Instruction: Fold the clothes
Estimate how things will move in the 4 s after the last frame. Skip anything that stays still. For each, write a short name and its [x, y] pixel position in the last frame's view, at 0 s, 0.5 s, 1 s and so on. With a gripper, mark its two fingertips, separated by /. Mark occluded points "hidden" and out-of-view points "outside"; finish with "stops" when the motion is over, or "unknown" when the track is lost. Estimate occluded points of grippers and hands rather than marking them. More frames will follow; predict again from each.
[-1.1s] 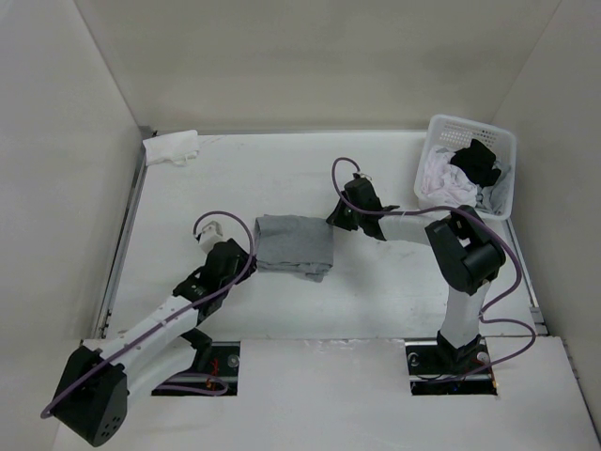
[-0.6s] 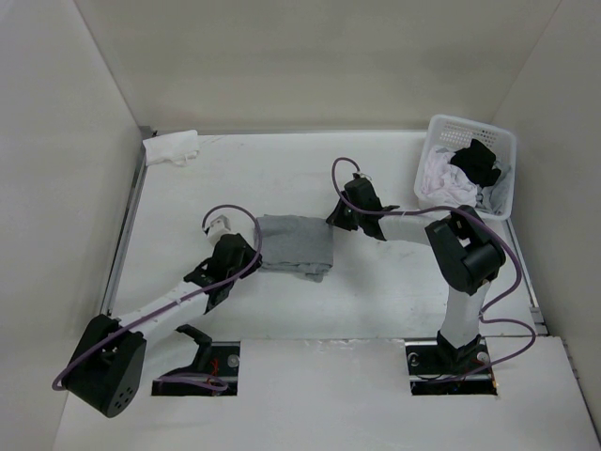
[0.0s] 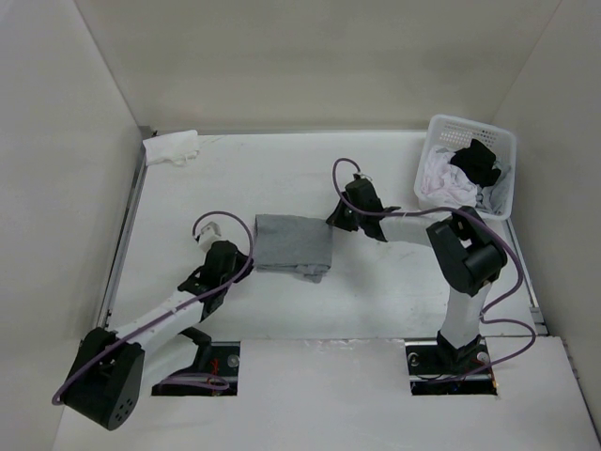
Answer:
folded grey garment: [293, 245] [292, 245] [292, 245] [293, 245] [294, 245] [296, 242] [308, 201] [228, 151] [187, 152]
robot's left gripper: [249, 259]/[251, 258] [242, 265]/[250, 260] [279, 223]/[284, 220] [269, 215]/[273, 212] [252, 226]/[267, 217] [276, 245]/[281, 243] [300, 195]/[302, 194] [199, 127]/[201, 124] [164, 189]/[171, 174]
robot's right gripper: [329, 221]/[330, 221] [327, 217]/[334, 220] [324, 233]/[324, 233] [320, 258]/[320, 258] [315, 247]/[330, 249] [320, 251]/[337, 252] [330, 239]/[346, 242] [332, 237]/[349, 240] [316, 253]/[334, 254]

